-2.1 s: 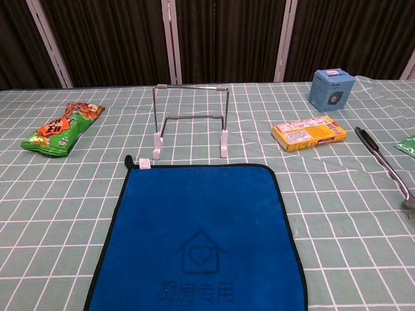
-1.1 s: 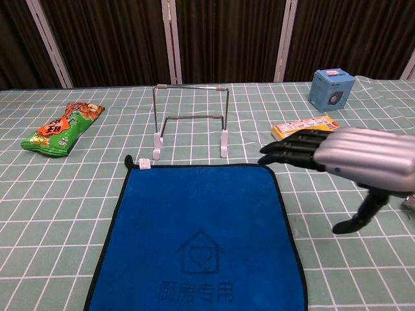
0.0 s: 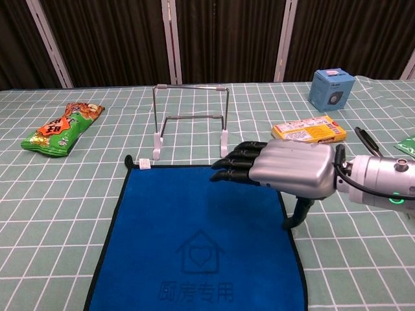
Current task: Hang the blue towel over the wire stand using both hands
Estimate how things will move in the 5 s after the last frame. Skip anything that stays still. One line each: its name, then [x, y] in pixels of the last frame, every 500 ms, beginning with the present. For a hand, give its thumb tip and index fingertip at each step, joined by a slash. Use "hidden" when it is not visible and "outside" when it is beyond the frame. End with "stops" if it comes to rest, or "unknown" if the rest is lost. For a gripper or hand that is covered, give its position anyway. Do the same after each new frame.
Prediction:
blue towel: [198, 240] [198, 240] [198, 240] [198, 240] [197, 240] [195, 240] [192, 239] [189, 238] [188, 237] stops
left robot hand: outside outside outside outside outside outside outside outside outside [54, 205]/[86, 167] [84, 219]/[115, 188]
right robot hand: [283, 226]/[210, 179] [287, 231]/[212, 187] [302, 232]/[226, 191] [296, 235]/[219, 195] [278, 232]/[203, 192] [268, 222]/[199, 182] [259, 214]/[202, 180] [245, 203]/[230, 205] [241, 191]/[235, 200] [241, 187]/[235, 196] [241, 182]/[235, 191]

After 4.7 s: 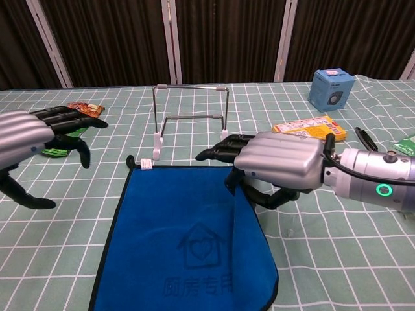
blue towel: [189, 235] [191, 234] [191, 235] [191, 234] [192, 212] [188, 136] [177, 69] [179, 78] [190, 100] [194, 108] [190, 115]
left robot hand: [54, 205]/[86, 167] [104, 229]/[134, 203] [119, 225]/[143, 207] [126, 218]/[142, 207] [121, 191]/[130, 181] [110, 113]/[120, 98] [109, 36]/[113, 21] [110, 45]/[115, 33] [120, 71]/[125, 60] [123, 81]/[128, 70] [118, 91]/[129, 53]
right robot hand: [241, 185]/[234, 194] [242, 179]/[235, 189] [242, 181]/[235, 190] [242, 178]/[234, 187] [243, 140]/[234, 151] [243, 48]/[232, 56] [242, 7]/[232, 8] [248, 28]/[238, 29] [257, 53]/[248, 52] [260, 62]/[252, 61] [265, 84]/[249, 51]

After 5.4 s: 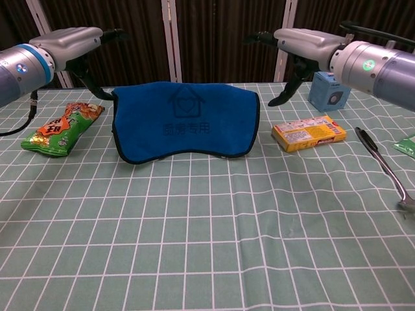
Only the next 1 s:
right robot hand: [269, 104]/[245, 41] [332, 101]/[305, 22] outside

